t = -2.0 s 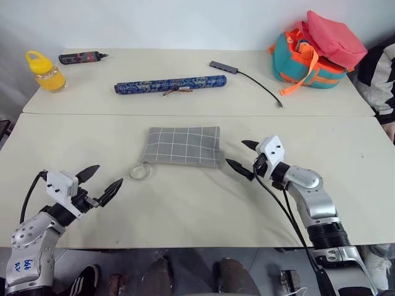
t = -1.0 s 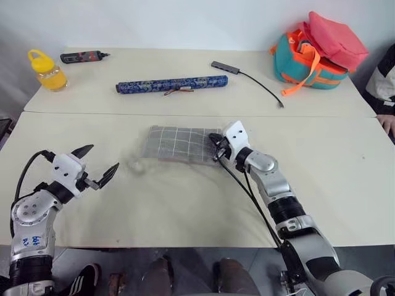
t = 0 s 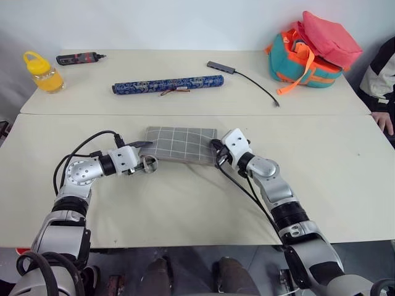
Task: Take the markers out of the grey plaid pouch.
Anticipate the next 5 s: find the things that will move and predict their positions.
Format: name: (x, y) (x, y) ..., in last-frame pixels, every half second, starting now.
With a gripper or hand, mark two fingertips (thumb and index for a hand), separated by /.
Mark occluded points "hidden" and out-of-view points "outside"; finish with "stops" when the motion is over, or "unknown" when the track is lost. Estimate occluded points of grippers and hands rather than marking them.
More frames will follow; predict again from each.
grey plaid pouch: (180, 145) (181, 145) (188, 142) (194, 148) (199, 138) (199, 138) (199, 145) (200, 146) (198, 148) (200, 149) (203, 149)
left gripper: (153, 142)/(155, 159) (156, 147)/(154, 150) (165, 149)/(164, 153) (172, 150)/(172, 154) (165, 141)/(172, 152) (152, 129)/(161, 142) (159, 144)/(165, 158) (165, 147)/(169, 162) (166, 154)/(168, 160) (169, 156)/(170, 159) (174, 156)/(175, 160)
right gripper: (212, 139)/(210, 142) (212, 140)/(210, 142) (199, 146)/(194, 174) (207, 141)/(205, 162) (209, 138)/(211, 142) (214, 138)/(215, 143) (214, 143)/(216, 148) (215, 144)/(217, 149) (213, 145)/(216, 151) (209, 148)/(209, 157) (197, 155)/(194, 164)
bystander's hand: (375, 121)/(381, 132) outside outside outside (381, 128)/(388, 136) stops

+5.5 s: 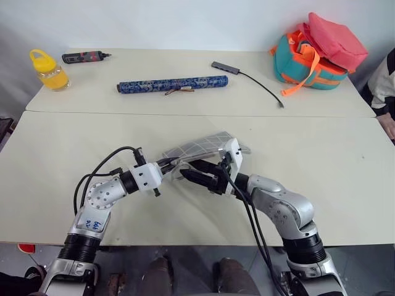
grey plaid pouch: (206, 149) (206, 149) (202, 151) (197, 148) (199, 147) (201, 145) (201, 145) (202, 146) (206, 149) stops
left gripper: (179, 157)/(180, 161) (180, 157)/(180, 160) (175, 158)/(175, 161) (168, 152)/(168, 156) (164, 150)/(166, 155) (164, 149)/(167, 155) (165, 150)/(169, 156) (167, 151)/(170, 157) (174, 154)/(176, 159) (177, 156)/(178, 161) (178, 157)/(179, 162)
right gripper: (186, 161)/(180, 170) (185, 167)/(184, 170) (226, 159)/(224, 162) (251, 155)/(248, 159) (261, 150)/(252, 163) (225, 132)/(222, 139) (206, 148)/(208, 155) (201, 148)/(203, 151) (194, 151)/(193, 155) (201, 146)/(199, 157) (206, 143)/(202, 158)

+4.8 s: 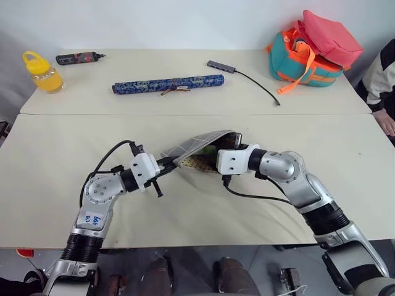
grey plaid pouch: (206, 151) (210, 148) (219, 152) (222, 156) (222, 154) (212, 145) (197, 131) (185, 123) (185, 124) (191, 125) (204, 134)
green highlighter: (207, 150) (204, 150) hidden hidden hidden hidden hidden (234, 117) (261, 139) (259, 148) (259, 149)
red-capped marker: hidden hidden hidden hidden hidden hidden hidden (188, 125) (190, 126) (196, 128) hidden
left gripper: (178, 157)/(180, 162) (179, 155)/(181, 160) (192, 161)/(195, 166) (200, 165)/(202, 169) (198, 164)/(200, 168) (186, 154)/(189, 157) (171, 140)/(174, 144) (158, 134)/(161, 136) (156, 134)/(159, 137) (161, 135)/(164, 137) (177, 143)/(181, 146)
right gripper: (206, 142)/(202, 158) (201, 143)/(198, 155) (207, 149)/(205, 159) (211, 154)/(210, 163) (209, 155)/(207, 162) (209, 140)/(207, 148) (209, 119)/(208, 128) (238, 114)/(236, 123) (264, 138)/(262, 144) (239, 125)/(236, 139) (214, 125)/(211, 138)

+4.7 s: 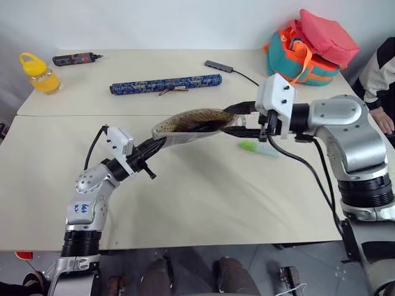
grey plaid pouch: (194, 126) (211, 140) (213, 155) (213, 158) (214, 158) (215, 158) (215, 160) (209, 151) (192, 144) (166, 136) (146, 130)
red-capped marker: (198, 128) hidden hidden hidden hidden hidden hidden (217, 149) (218, 151) (220, 153) (219, 157)
left gripper: (164, 136)/(167, 138) (187, 149)/(190, 151) (190, 160)/(192, 162) (190, 163)/(192, 165) (191, 164)/(193, 167) (192, 166)/(194, 168) (192, 166)/(194, 170) (186, 160)/(188, 163) (170, 155)/(172, 157) (145, 149)/(148, 152) (127, 144)/(131, 155)
right gripper: (223, 110)/(220, 129) (207, 134)/(206, 144) (209, 148)/(208, 157) (208, 153)/(207, 163) (205, 156)/(205, 166) (202, 158)/(203, 169) (202, 162)/(202, 168) (208, 149)/(208, 156) (210, 148)/(210, 154) (213, 150)/(212, 156) (213, 152)/(212, 164)

